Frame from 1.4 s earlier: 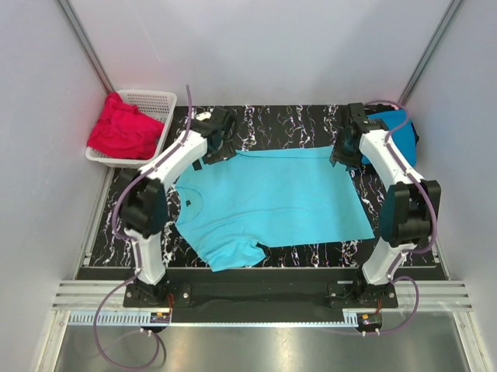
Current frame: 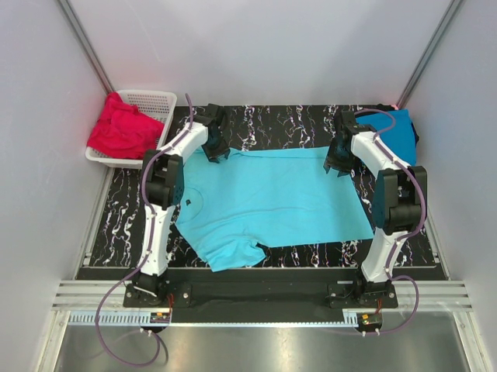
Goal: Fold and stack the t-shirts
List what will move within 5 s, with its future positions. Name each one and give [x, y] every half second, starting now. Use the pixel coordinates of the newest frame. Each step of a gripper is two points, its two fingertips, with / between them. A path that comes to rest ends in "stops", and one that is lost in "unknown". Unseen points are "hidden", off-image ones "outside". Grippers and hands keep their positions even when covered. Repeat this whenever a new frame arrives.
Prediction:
robot's left gripper: [218, 162]/[226, 158] [212, 160]/[223, 155] [195, 136]/[208, 128] [181, 140]/[194, 133] [181, 151]/[192, 143] [187, 150]/[194, 144] [192, 147]/[192, 147] [195, 145]/[195, 145] [196, 144]/[196, 144] [194, 131]/[194, 131] [198, 136]/[198, 136]
robot's right gripper: [328, 172]/[338, 175] [328, 173]/[337, 175] [329, 174]/[337, 176] [329, 174]/[337, 176] [328, 173]/[337, 175] [328, 172]/[336, 174] [328, 172]/[336, 174] [327, 167]/[337, 170] [326, 160]/[337, 163] [337, 154]/[347, 157] [337, 150]/[343, 152]

